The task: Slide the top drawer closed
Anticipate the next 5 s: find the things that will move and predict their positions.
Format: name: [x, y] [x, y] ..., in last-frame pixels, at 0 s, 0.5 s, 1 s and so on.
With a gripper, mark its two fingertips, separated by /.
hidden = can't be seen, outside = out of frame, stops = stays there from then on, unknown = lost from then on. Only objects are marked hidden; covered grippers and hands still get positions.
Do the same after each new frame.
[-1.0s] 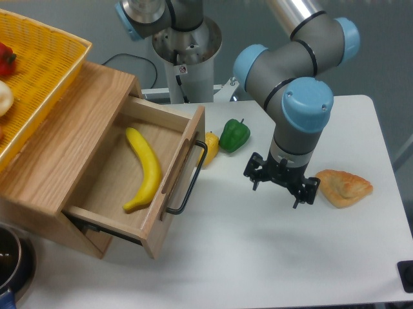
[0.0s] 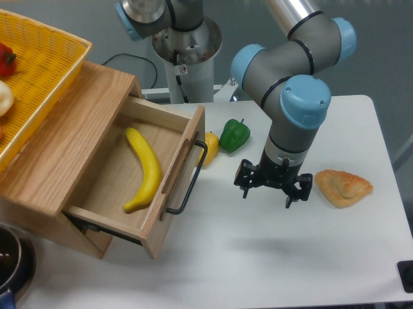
wooden top drawer with black handle: [136, 173] [136, 173] [136, 173] [136, 173] [136, 173] [136, 173] [136, 173] [136, 173] [128, 170] [117, 166] [103, 161]
yellow banana: [146, 170] [146, 170] [146, 170] [146, 170] [146, 170] [146, 170] [146, 170] [146, 170] [139, 167] [128, 164] [114, 160]
gripper: [286, 203]/[247, 194] [282, 201]/[243, 194] [273, 201]/[251, 197] [277, 192]/[263, 188] [255, 181]/[247, 178] [230, 179]/[226, 177] [217, 182]/[212, 180] [204, 184]/[200, 182] [193, 184]/[189, 182] [181, 184]/[176, 181] [164, 178]/[160, 176]

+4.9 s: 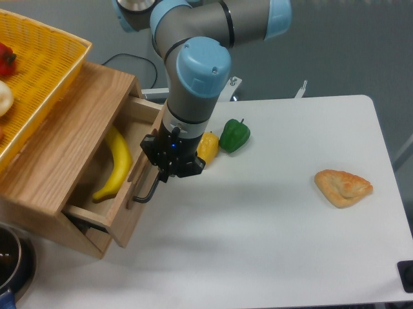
wooden top drawer with black handle: [105, 162] [94, 158] [82, 154] [75, 152] [70, 151] [66, 149] stops
yellow banana: [116, 161] [105, 157] [93, 154] hidden hidden hidden hidden hidden hidden hidden hidden
gripper: [167, 179]/[162, 177] [156, 177]/[150, 175] [144, 169]/[139, 166] [137, 168]/[132, 165] [131, 168]/[125, 165] [128, 167]/[123, 164] [127, 167]/[122, 164] [174, 182]/[152, 173] [253, 193]/[218, 180] [309, 204]/[273, 186] [362, 205]/[327, 185]

